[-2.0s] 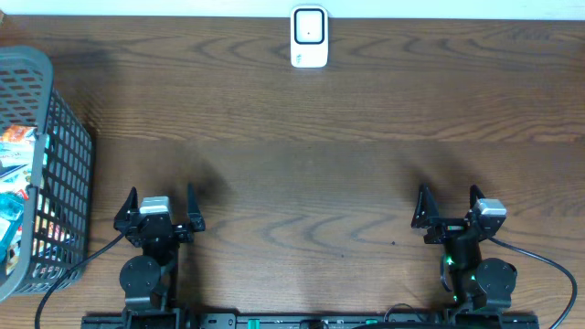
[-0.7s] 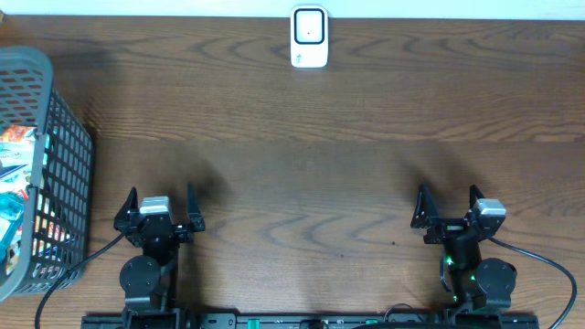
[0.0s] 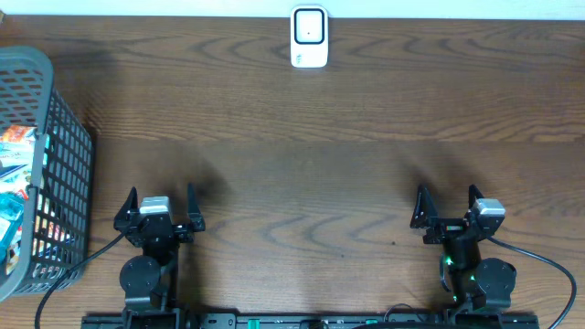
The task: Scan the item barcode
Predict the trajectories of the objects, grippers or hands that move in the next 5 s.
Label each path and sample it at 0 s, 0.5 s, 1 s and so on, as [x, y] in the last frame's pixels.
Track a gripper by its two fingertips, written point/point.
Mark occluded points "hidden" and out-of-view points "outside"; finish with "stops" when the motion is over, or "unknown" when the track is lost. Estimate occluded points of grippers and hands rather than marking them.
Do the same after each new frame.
robot's left gripper: [137, 189]/[188, 186] [137, 189]/[188, 186] [158, 184]/[207, 189] [158, 182]/[209, 189] [156, 166]/[206, 172] [152, 156]/[204, 161] [130, 135]/[188, 139] [121, 129]/[183, 132] outside/[35, 93] outside [22, 248]/[31, 201]

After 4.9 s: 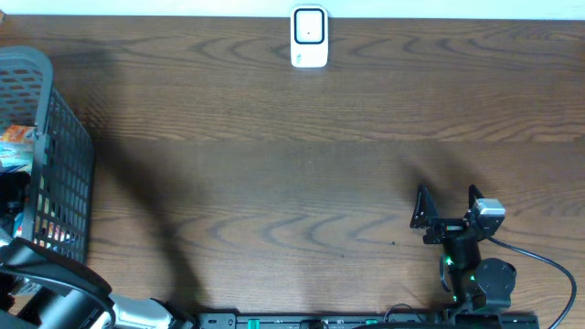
yellow snack bag: [24, 207] [24, 207] [24, 204] [20, 191] [35, 197] [44, 203] stops
robot's left gripper: [19, 246]/[27, 198] [34, 251]/[44, 207] [42, 241]/[47, 225] [18, 217]/[18, 215] outside outside [12, 228]/[8, 179] [41, 232]/[43, 209] [10, 207]/[10, 206] outside/[3, 175] [21, 196]/[62, 173]

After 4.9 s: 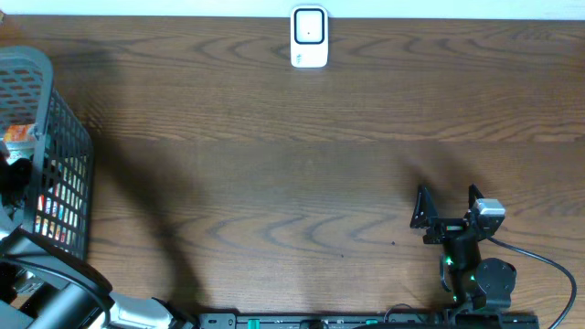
yellow snack bag: [44, 203] [44, 199] [32, 189] [7, 157] [78, 105] [171, 120] [210, 138] [227, 153] [233, 171] [239, 189] [242, 200]
robot's left gripper: [18, 197]/[58, 171] [45, 207]/[75, 192] [41, 193]/[45, 190] outside [77, 76]/[83, 75] [192, 110]/[197, 109] [227, 131]/[232, 130] [235, 151]/[240, 150] [234, 186]/[239, 186] [237, 188]/[242, 188] [232, 191]/[265, 191]

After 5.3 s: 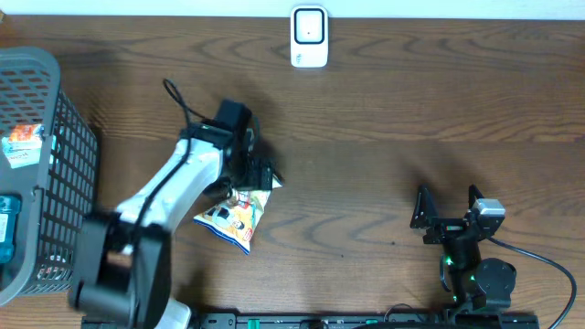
small dark green box: [55, 265] [55, 265] hidden hidden hidden hidden hidden hidden hidden [23, 234] hidden
robot's left gripper: [229, 185]/[268, 184] [210, 111]/[260, 115] [34, 103]/[95, 71] outside [27, 279]/[31, 231] [48, 287]/[52, 242] [57, 294]/[60, 250] [51, 280]/[54, 241] [50, 273]/[54, 243] [6, 249]/[8, 217] outside

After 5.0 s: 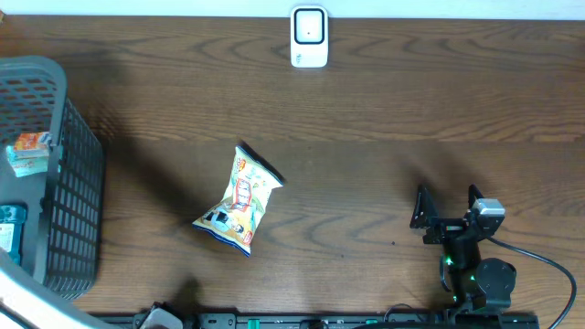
small dark green box: hidden [198, 108] [265, 147] [305, 173] [306, 177] stops
robot's left gripper: outside [118, 104]/[128, 80] [275, 139]/[300, 129] [295, 178]/[317, 167] [292, 184]/[322, 156] [248, 124]/[291, 103] [36, 138]/[68, 86] outside [12, 262]/[5, 215] outside outside/[18, 221]

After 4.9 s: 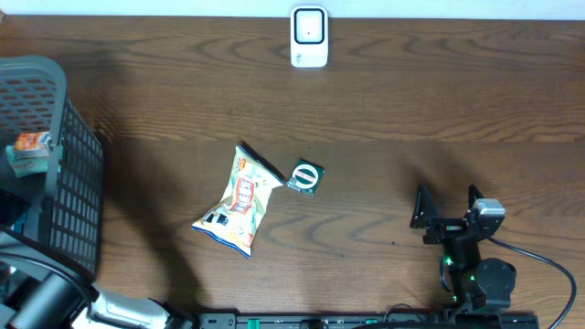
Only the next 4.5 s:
grey plastic basket: [50, 184] [50, 184] [50, 184] [49, 184] [43, 185] [38, 186] stops
robot's left gripper: outside/[12, 218] outside/[20, 233] outside/[10, 243] outside outside outside outside/[18, 228] [19, 199]/[58, 173] outside/[36, 139] outside/[35, 135]

